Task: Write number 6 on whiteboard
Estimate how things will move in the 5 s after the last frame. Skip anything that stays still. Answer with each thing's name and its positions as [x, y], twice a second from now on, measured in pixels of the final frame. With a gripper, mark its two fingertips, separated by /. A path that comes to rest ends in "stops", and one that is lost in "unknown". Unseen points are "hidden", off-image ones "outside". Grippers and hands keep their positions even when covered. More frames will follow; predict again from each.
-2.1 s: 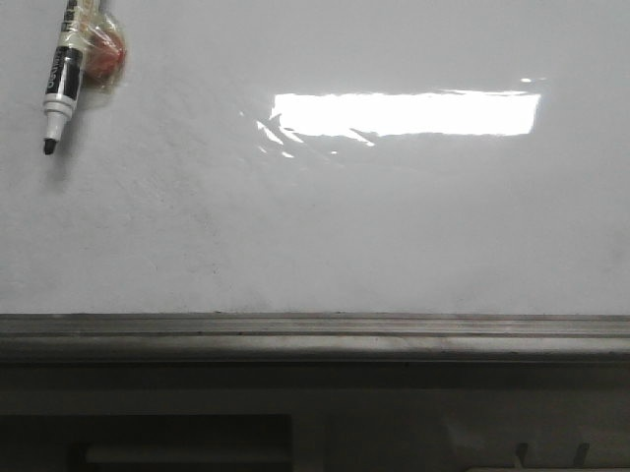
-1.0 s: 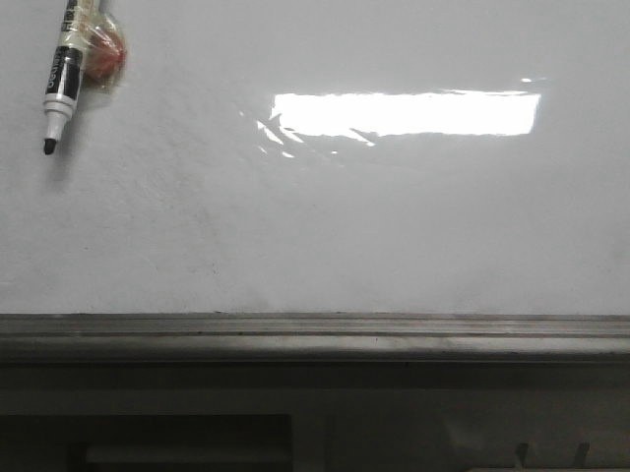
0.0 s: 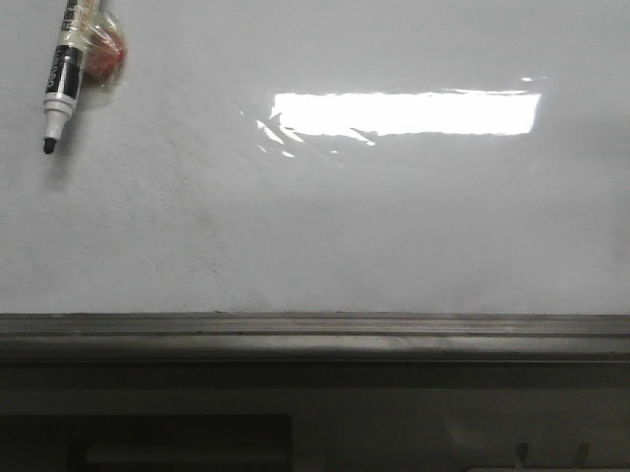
black whiteboard marker with taped red magnet: [79, 47] [79, 47] [79, 48] [98, 54] [186, 80] [228, 95] [239, 102] [238, 106] [331, 53] [423, 0] [350, 54]
left gripper: outside outside [91, 41]/[64, 77] [100, 82]/[90, 88] [169, 127]/[157, 128] [207, 148]/[192, 146] [223, 153]/[208, 151] [227, 154]/[212, 152] outside outside outside
right gripper: outside outside outside outside [438, 0]/[449, 6] [379, 10]/[404, 29] [280, 28]/[328, 67] [266, 41]/[303, 71] outside outside [366, 24]/[389, 36]

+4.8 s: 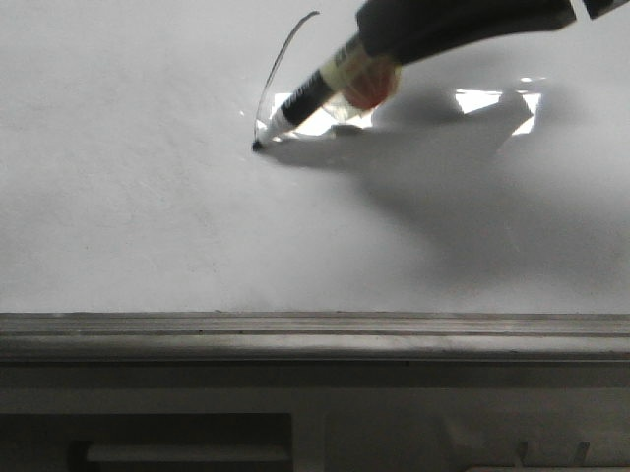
black whiteboard marker with taped red magnet: [352, 67] [347, 35] [331, 19] [313, 7] [311, 7] [312, 17] [293, 18] [212, 0] [145, 22] [117, 28] [107, 29]
left gripper: outside outside outside [287, 45]/[222, 41] [313, 58]/[269, 49] [311, 81]/[280, 67] [295, 80]/[264, 66] [241, 26]/[207, 22] [168, 65]/[145, 65] [141, 78]/[112, 88] [133, 40]/[57, 59]
right gripper: [366, 33]/[390, 49] [366, 10]/[388, 17] outside outside outside outside outside outside outside outside outside

